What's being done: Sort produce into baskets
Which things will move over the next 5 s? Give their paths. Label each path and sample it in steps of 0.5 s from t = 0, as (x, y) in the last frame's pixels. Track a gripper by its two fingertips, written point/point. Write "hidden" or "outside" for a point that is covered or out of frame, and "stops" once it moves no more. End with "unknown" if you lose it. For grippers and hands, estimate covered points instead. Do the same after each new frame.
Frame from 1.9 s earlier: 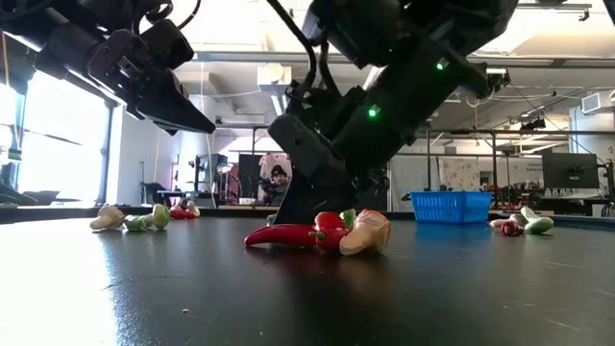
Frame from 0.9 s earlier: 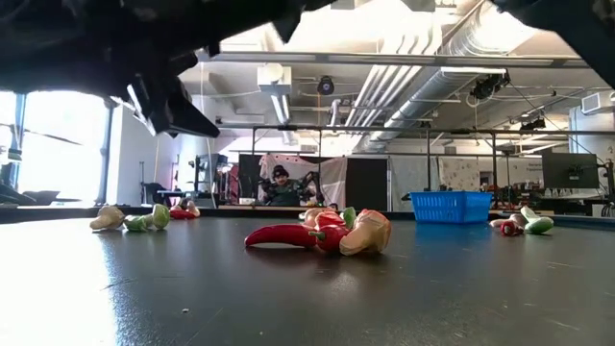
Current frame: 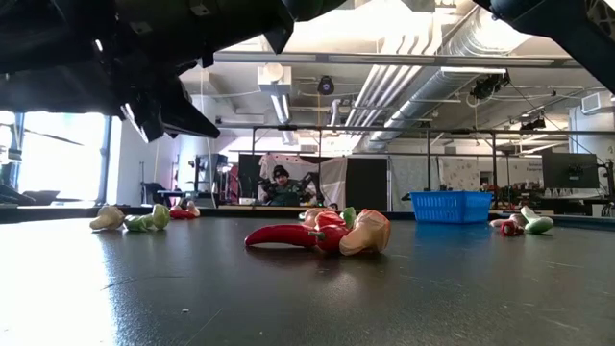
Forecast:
green toy bok choy: (350, 219) (350, 219) (350, 219) (350, 219) (350, 219) (350, 219) (350, 219) (351, 198) (353, 171) (487, 111) hidden
left gripper: (218, 137)/(221, 134) (213, 143)/(216, 138) (217, 137)/(220, 132) (221, 130)/(224, 126) (223, 128)/(226, 123) (223, 128)/(226, 123) (223, 128)/(226, 123) (224, 126)/(227, 121) (226, 123)/(229, 118) (229, 119)/(231, 114) (230, 116)/(233, 111)
right gripper: outside outside outside (354, 161)/(349, 155) (361, 179)/(355, 172) (366, 196)/(359, 191) (364, 212)/(357, 210) (365, 197)/(358, 195) (366, 175)/(360, 171) (510, 117)/(503, 107) outside

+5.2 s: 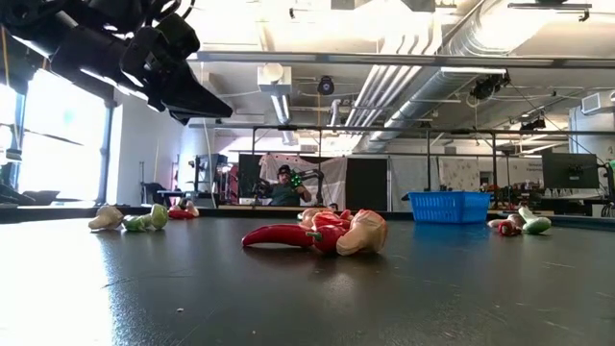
right gripper: outside outside outside (563, 166)/(555, 161) (540, 205)/(530, 202) (521, 219)/(513, 215) (520, 222)/(513, 218) outside outside outside (511, 154)/(504, 149)

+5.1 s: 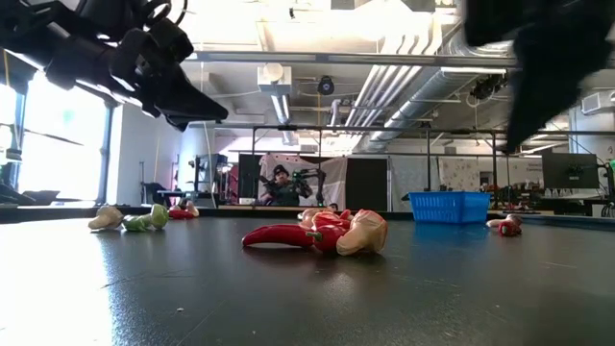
green toy bok choy: (157, 217) (157, 217) (157, 217) (186, 196) (215, 175) (337, 89) (484, 44) (579, 47) hidden hidden hidden
left gripper: (225, 118)/(228, 113) (195, 148)/(199, 143) (165, 178)/(171, 173) (189, 174)/(195, 170) (213, 171)/(219, 166) (336, 92)/(339, 85) (489, 47)/(484, 37) (587, 47)/(580, 35) outside outside outside
right gripper: (511, 154)/(504, 149) (439, 160)/(433, 156) (367, 167)/(361, 162) (378, 165)/(373, 161) (390, 164)/(385, 159) (417, 157)/(412, 152) (421, 149)/(416, 145) stops

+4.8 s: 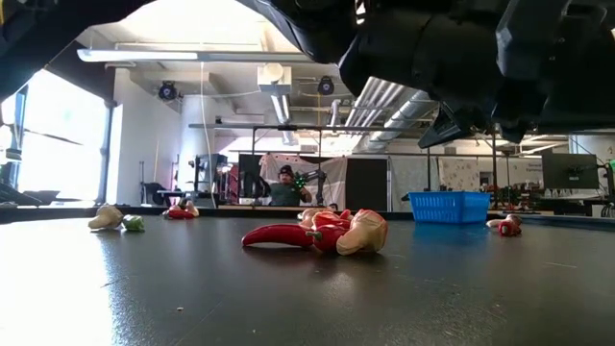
beige and red toy garlic: (363, 234) (363, 234) (363, 234) (363, 234) (363, 234) (363, 234) (363, 234) (364, 235) (368, 235) (448, 181) (528, 128)
left gripper: outside outside (564, 100)/(559, 90) (411, 125)/(420, 119) (337, 178)/(363, 179) (354, 207)/(381, 206) (357, 217)/(388, 217) (365, 220)/(389, 219) (370, 224)/(389, 220) (452, 170)/(463, 165) (533, 117)/(537, 111)

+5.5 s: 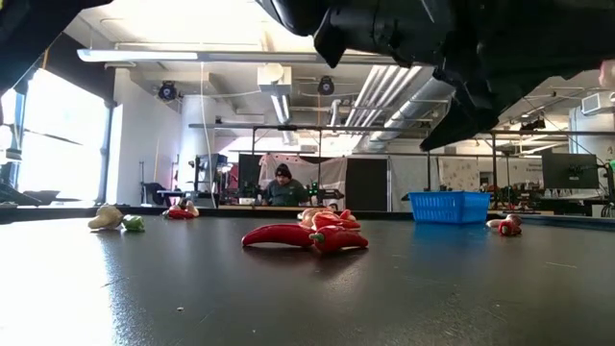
left gripper: (613, 63)/(610, 56) outside outside (613, 21)/(613, 12) (484, 75)/(482, 66) (359, 101)/(360, 95) (295, 114)/(297, 109) (281, 130)/(283, 126) (278, 149)/(280, 145) stops
right gripper: (424, 152)/(420, 147) (428, 154)/(424, 149) (428, 154)/(424, 150) (428, 157)/(424, 152) (416, 152)/(411, 147) (389, 168)/(380, 163) (363, 189)/(351, 186) (356, 197)/(343, 195) (360, 199)/(345, 197) (356, 206)/(342, 204) (354, 211)/(341, 209)

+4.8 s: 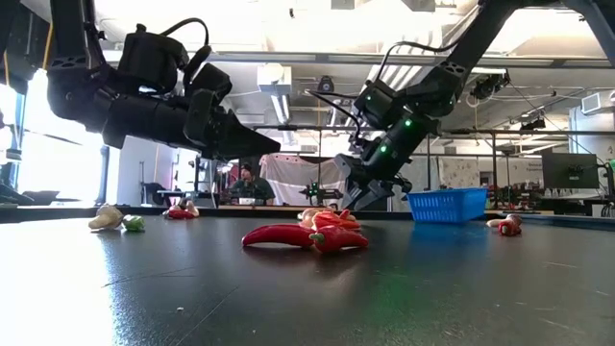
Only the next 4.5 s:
small red toy vegetable: (346, 217) (346, 217) (346, 217) (345, 217) (344, 217) (399, 177) (477, 142) hidden hidden hidden
right gripper: (354, 210)/(340, 209) (355, 211)/(342, 208) (359, 210)/(347, 208) (355, 215)/(345, 212) (350, 219)/(344, 216) (409, 179)/(403, 176) (492, 142)/(484, 139) outside outside (450, 154)/(415, 162)

